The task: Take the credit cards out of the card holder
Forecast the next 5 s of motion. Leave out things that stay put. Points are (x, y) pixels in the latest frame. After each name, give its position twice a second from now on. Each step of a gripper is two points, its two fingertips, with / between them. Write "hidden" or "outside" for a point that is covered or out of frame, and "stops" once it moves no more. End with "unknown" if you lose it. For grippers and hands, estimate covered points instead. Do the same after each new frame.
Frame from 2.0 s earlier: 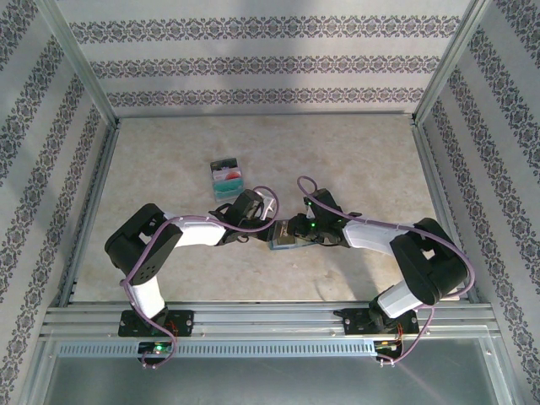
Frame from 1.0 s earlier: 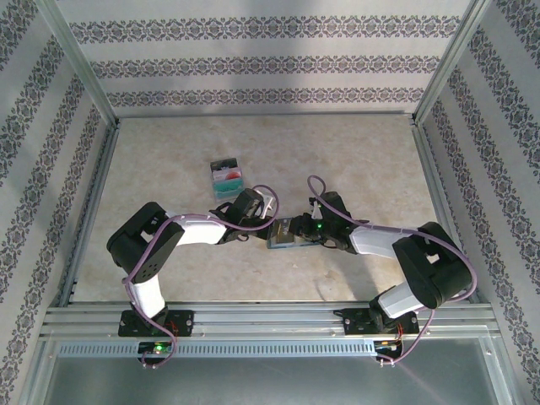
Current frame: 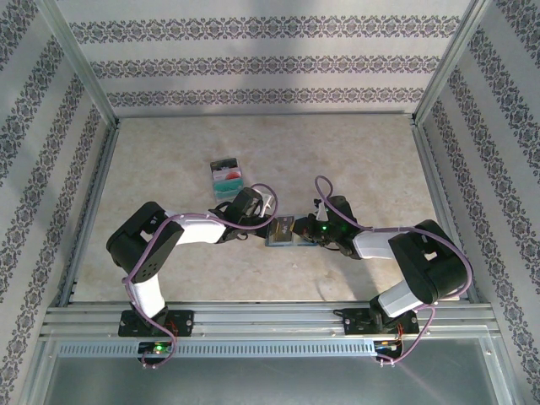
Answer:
black VIP card: (283, 230) (283, 229) (283, 229) (284, 229) (288, 227) (289, 227) (291, 226) (293, 226) (300, 224) (312, 219) (298, 219)
robot's left gripper: (275, 222)/(278, 223) (274, 222)/(277, 223) (274, 222)/(277, 223) (277, 211)/(283, 213) (281, 221)/(286, 222) (284, 221)/(287, 222) (284, 221)/(287, 222) (284, 220)/(286, 221) (284, 220)/(286, 221) (280, 215)/(290, 220) (286, 201)/(292, 216)
robot's right gripper: (291, 227)/(292, 227) (292, 225)/(293, 226) (293, 225)/(293, 225) (294, 225)/(294, 225) (298, 224)/(298, 224) (298, 223)/(299, 224) (294, 222)/(297, 224) (298, 221)/(299, 222) (306, 220)/(306, 220) (318, 216)/(318, 216) (303, 215)/(303, 215)

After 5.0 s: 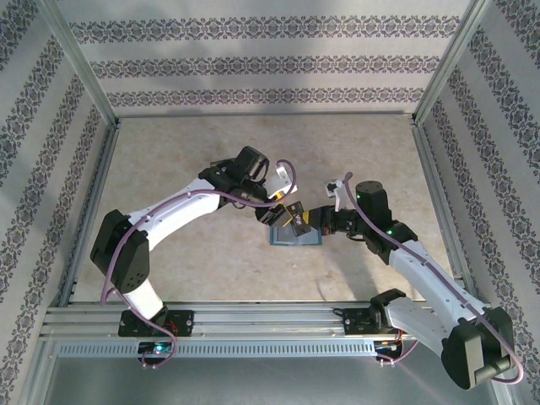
black VIP card: (298, 219) (288, 225) (279, 210) (270, 189) (271, 189) (271, 197) (271, 201) (261, 188) (249, 176) (237, 166) (225, 156)
robot's left gripper: (286, 201)/(292, 216) (285, 219)/(286, 222) (276, 214)/(276, 214) (265, 184)/(265, 185) (266, 187)/(266, 187) (261, 159)/(267, 176) (267, 189)/(268, 203) (268, 197)/(268, 197) (240, 152)/(240, 153) (231, 150)/(231, 150) (225, 148)/(225, 148)
robot's right gripper: (303, 215)/(304, 215) (292, 220)/(292, 220) (298, 209)/(307, 203) (286, 210)/(293, 203) (280, 191)/(281, 189) (281, 197)/(281, 197) (276, 201)/(276, 201) (277, 201)/(278, 198) (292, 192)/(311, 185) (307, 193)/(334, 196) (310, 191)/(337, 196)

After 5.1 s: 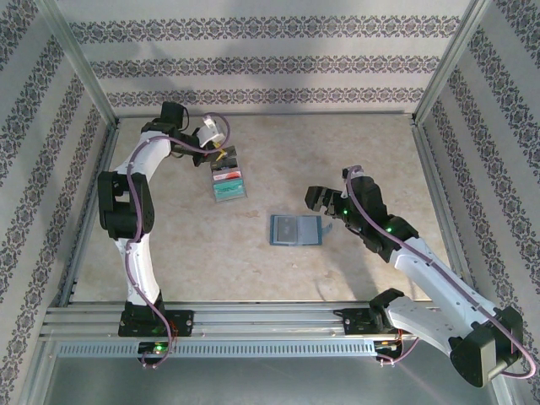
robot's left gripper: (224, 150)/(224, 151) (225, 155)/(225, 156) (225, 159)/(225, 159) (224, 155)/(225, 160) (210, 135)/(227, 151) (183, 154)/(209, 153) (176, 164)/(202, 158) (178, 161)/(206, 156) (196, 163)/(225, 163) (233, 195)/(258, 202) (253, 225)/(267, 231)
robot's right gripper: (311, 191)/(338, 196) (314, 191)/(342, 197) (315, 191)/(343, 198) (313, 193)/(341, 198) (301, 208)/(323, 210) (278, 228)/(294, 227) (278, 232)/(291, 231) (283, 230)/(289, 229) (301, 232)/(310, 232) (320, 230)/(330, 231) (303, 223)/(312, 225)

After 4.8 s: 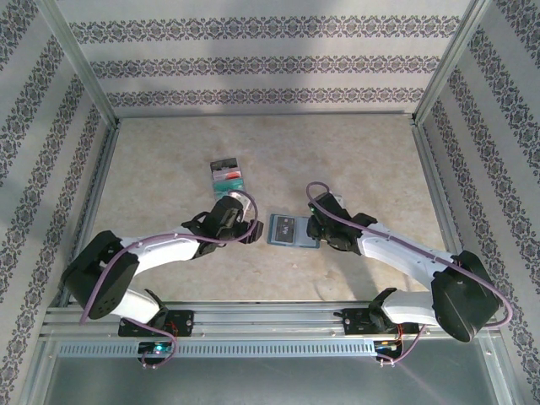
black VIP card: (284, 230) (285, 230) (286, 230) (284, 230) (283, 229) (282, 228) (281, 226) (282, 225) (285, 224) (289, 222) (298, 219)
robot's left gripper: (244, 216)/(262, 223) (259, 231)/(269, 236) (265, 232)/(273, 236) stops
robot's right gripper: (313, 225)/(322, 227) (291, 226)/(300, 228) (288, 229)/(296, 232) (285, 228)/(292, 231) (284, 226)/(290, 229) (282, 226)/(288, 229) (282, 224)/(286, 227) (287, 223)/(289, 225) (290, 221)/(292, 222) (294, 220)/(295, 221) (303, 217)/(303, 217)

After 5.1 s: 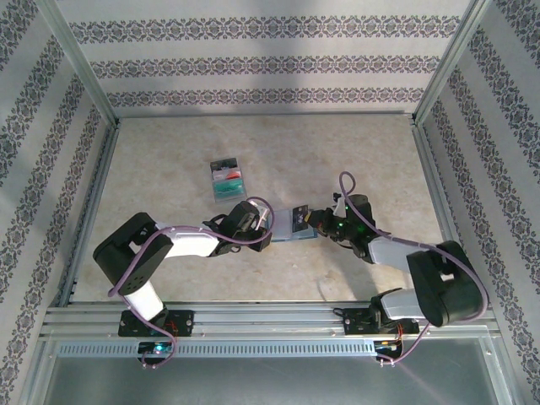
black VIP card: (300, 219) (305, 214) (291, 215) (283, 218) (281, 221) (278, 222) (265, 204) (244, 171) (231, 155) (223, 151) (224, 159)
robot's left gripper: (266, 231)/(272, 234) (270, 195)/(287, 208) (276, 172)/(285, 194) (283, 187)/(282, 202) (280, 203)/(278, 209) (278, 211)/(278, 211) (259, 193)/(259, 193) (233, 155)/(233, 155) (219, 142)/(220, 142) (215, 146)/(215, 147) (216, 156)/(216, 156)
robot's right gripper: (306, 217)/(306, 217) (310, 213)/(310, 213) (296, 212)/(296, 212) (288, 214)/(288, 214) (287, 215)/(287, 215) (286, 217)/(286, 217) (295, 204)/(306, 197) (301, 198)/(326, 192) (306, 194)/(334, 193) (305, 199)/(332, 200) (306, 198)/(333, 200)

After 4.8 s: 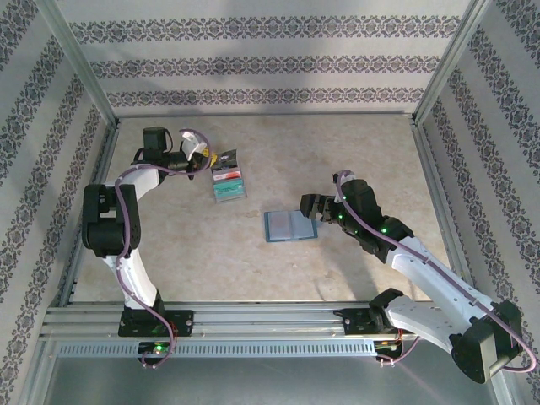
robot's left gripper: (216, 154)/(216, 154) (216, 155)/(216, 155) (217, 157)/(217, 157) (218, 159)/(218, 159) (216, 155)/(219, 162) (214, 153)/(218, 162) (209, 138)/(217, 152) (203, 129)/(221, 146) (221, 147)/(245, 160) (205, 180)/(231, 180) (200, 188)/(225, 184)
robot's right gripper: (305, 198)/(332, 200) (306, 198)/(333, 200) (306, 197)/(333, 199) (303, 197)/(331, 199) (303, 197)/(330, 198) (303, 197)/(330, 198) (302, 197)/(329, 199) (302, 197)/(330, 199) (294, 206)/(323, 205) (278, 215)/(303, 212) (270, 223)/(287, 219)

